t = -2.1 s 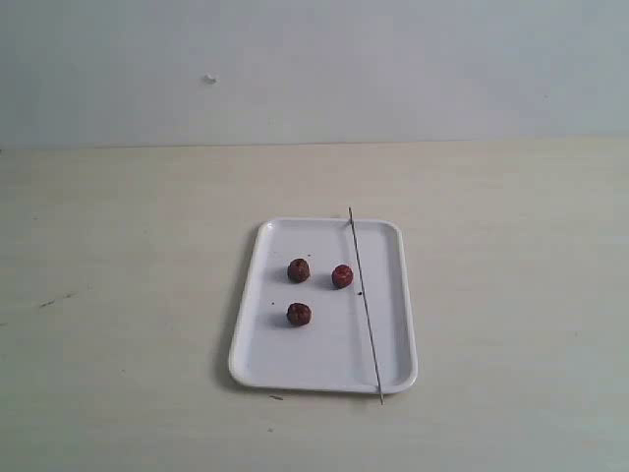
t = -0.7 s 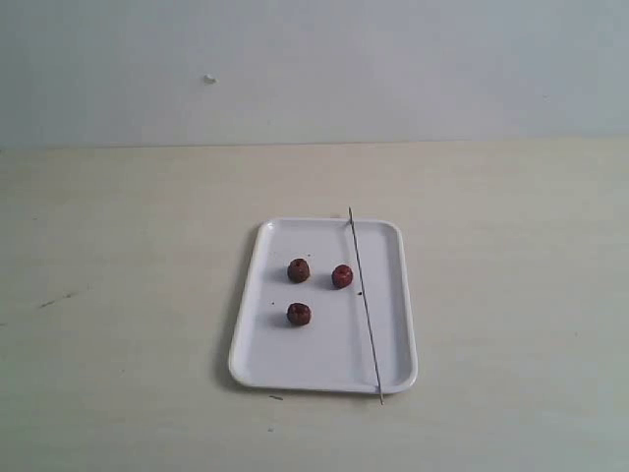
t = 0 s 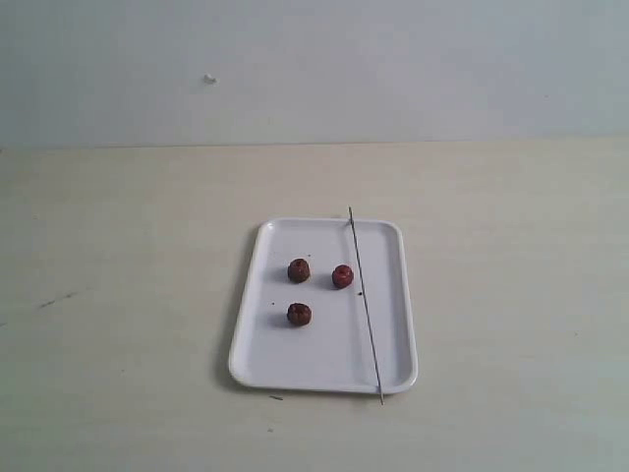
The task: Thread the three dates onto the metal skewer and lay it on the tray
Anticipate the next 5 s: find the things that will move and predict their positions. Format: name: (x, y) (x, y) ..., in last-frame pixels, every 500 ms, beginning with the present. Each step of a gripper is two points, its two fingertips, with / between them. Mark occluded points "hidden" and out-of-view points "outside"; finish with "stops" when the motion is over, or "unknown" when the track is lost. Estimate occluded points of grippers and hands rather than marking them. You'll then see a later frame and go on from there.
thin metal skewer: (366, 305) (366, 305) (366, 305) (366, 305) (366, 305) (366, 305) (360, 298) (377, 228) (441, 79) (497, 66) (503, 75)
dark red date: (342, 276) (342, 276) (342, 276) (342, 276) hidden (342, 276) (308, 292) (258, 315) stops
robot's right gripper: outside outside (474, 219)/(474, 219) (365, 280)/(366, 280) (346, 341)/(382, 331) (344, 347)/(381, 339) (360, 344)/(362, 343) (344, 240)/(346, 240) (441, 96)/(443, 96) (505, 88)/(507, 87) (516, 105)/(518, 104)

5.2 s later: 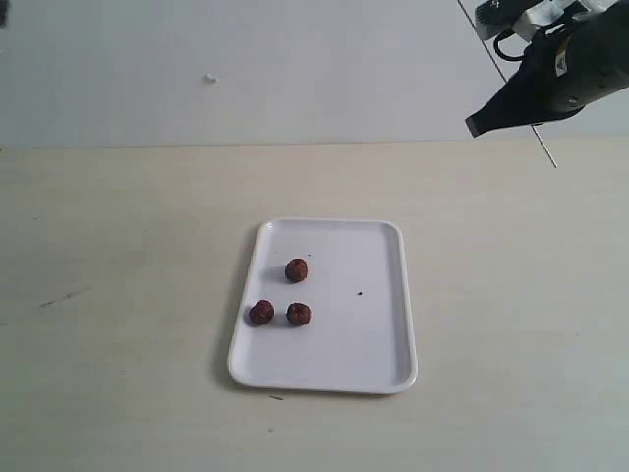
robot's left gripper: outside (132, 210)/(132, 211) (224, 271)/(205, 311) (251, 272)/(225, 307) (274, 280)/(247, 313) (272, 296)/(244, 328) (276, 292)/(248, 324) (279, 300)/(252, 333) (278, 300)/(252, 333) (271, 297)/(257, 335) (267, 304)/(256, 332)
robot's right gripper: (515, 105)/(517, 104) (514, 105)/(516, 104) (513, 105)/(515, 104) (510, 101)/(512, 100) (509, 100)/(510, 100) (507, 99)/(509, 98) stops

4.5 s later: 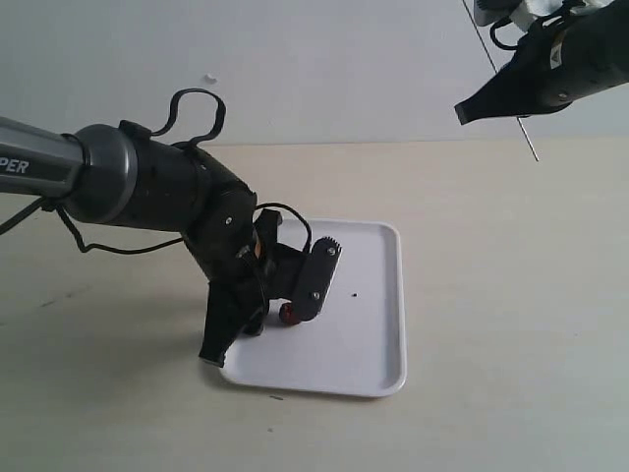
thin metal skewer: (497, 71) (497, 71) (497, 71) (497, 71) (493, 70) (474, 108) (420, 141) (367, 173) (327, 196) stops
dark red date: hidden hidden hidden hidden hidden hidden hidden hidden (223, 74) (225, 68) (228, 62)
robot's left gripper: (271, 298)/(256, 336) (267, 305)/(257, 332) (267, 306)/(257, 331) (266, 305)/(257, 331) (279, 279)/(275, 305) (261, 167)/(281, 166) (228, 86)/(241, 69) (211, 78)/(226, 64) (219, 77)/(233, 61) stops
robot's right gripper: (504, 96)/(505, 95) (504, 96)/(505, 95) (503, 95)/(505, 95) (503, 95)/(505, 94) (501, 93)/(503, 92) (487, 164)/(489, 164) (378, 254)/(379, 254) (358, 255)/(359, 254) (355, 252)/(356, 251) stops

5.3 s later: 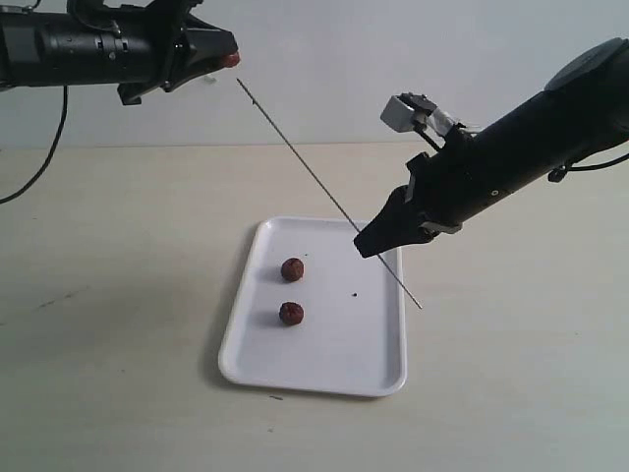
thin metal skewer: (329, 194) (330, 191) (330, 191) (330, 191) (330, 192) (330, 190) (331, 188) (328, 177) (318, 149) (312, 125) (323, 122)
dark red date: (229, 59) (229, 60) (231, 65) (235, 75) (236, 74) (239, 71) (236, 73) (250, 73) (264, 76) (279, 80) (300, 92)
robot's left gripper: (226, 59)/(239, 43) (226, 59)/(239, 43) (228, 69)/(241, 53) (231, 75)/(244, 59) (231, 74)/(244, 58) (238, 71)/(250, 54) (233, 72)/(246, 56) (255, 75)/(268, 59) (262, 77)/(276, 62) (274, 78)/(287, 62) (311, 87)/(326, 74)
robot's right gripper: (356, 249)/(357, 248) (357, 246)/(358, 246) (357, 246)/(358, 245) (357, 246)/(358, 245) (359, 248)/(360, 247) (358, 245)/(359, 244) (359, 244)/(360, 243) (352, 234)/(353, 233) (329, 192)/(330, 192) (319, 158)/(320, 158) (318, 151)/(319, 151)

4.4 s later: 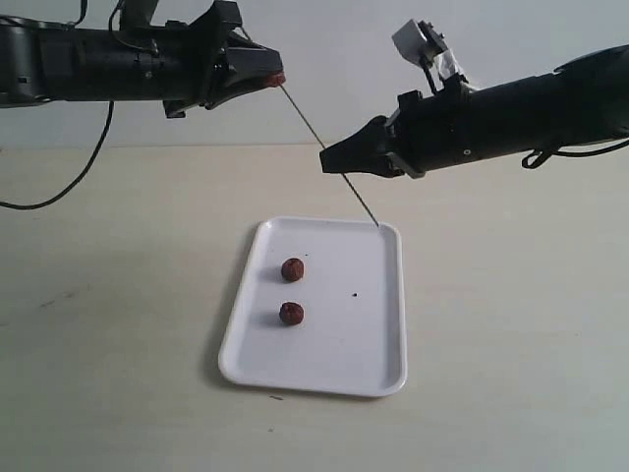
thin metal skewer: (310, 126) (320, 123) (331, 119) (342, 116) (380, 141) (386, 147) (385, 147) (382, 149) (381, 150) (383, 156) (384, 161)
dark red date: (275, 78) (296, 89) (317, 101) (338, 113) (375, 137) (381, 143) (380, 143) (377, 146) (376, 146) (377, 151) (378, 157)
robot's left gripper: (272, 77)/(285, 62) (308, 86)/(322, 73) (302, 93)/(328, 74) (301, 96)/(328, 81) (279, 197)/(311, 202) (275, 272)/(315, 283) (265, 288)/(307, 299) (279, 304)/(322, 314) (277, 318)/(319, 327) (284, 320)/(314, 327) (291, 311)/(317, 318)
robot's right gripper: (320, 160)/(321, 160) (318, 151)/(319, 151) (318, 149)/(319, 149) (354, 172)/(355, 172) (400, 192)/(402, 191) (399, 193)/(400, 193) (398, 193)/(400, 193) (395, 196)/(396, 195) (395, 196)/(396, 196) stops

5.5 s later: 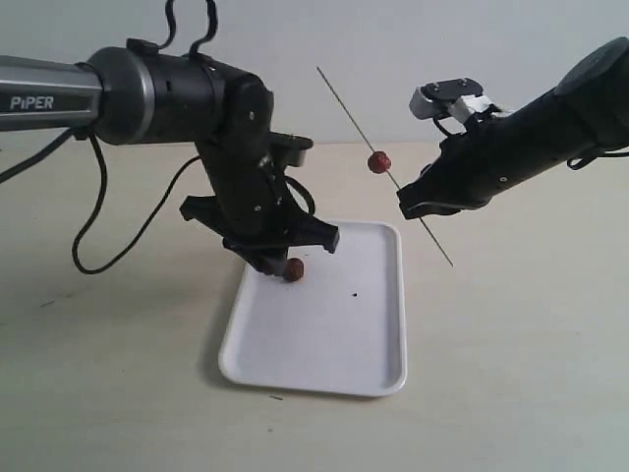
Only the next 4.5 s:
thin metal skewer: (385, 166) (397, 218) (375, 238) (354, 233) (352, 227) (352, 225) (351, 226) (343, 221) (330, 207) (321, 188)
dark red date: (379, 162) (388, 216) (370, 239) (354, 236) (353, 231) (353, 229) (351, 230) (344, 225) (330, 211) (322, 192)
dark red date: hidden hidden (208, 153) hidden hidden hidden hidden hidden hidden (244, 124)
robot's left gripper: (269, 269)/(287, 274) (275, 222)/(290, 219) (235, 169)/(245, 159) (197, 158)/(206, 149) (218, 164)/(227, 156) (219, 163)/(228, 154) (222, 160)/(230, 151) (231, 168)/(241, 160) (241, 152)/(250, 142) (253, 128)/(260, 116)
robot's right gripper: (403, 210)/(405, 210) (438, 261)/(439, 260) (422, 282)/(422, 281) (406, 275)/(406, 274) (402, 267)/(402, 266) (402, 266)/(402, 265) (401, 267)/(402, 266) (390, 258)/(390, 257) (371, 248)/(371, 247) (361, 238)/(362, 237)

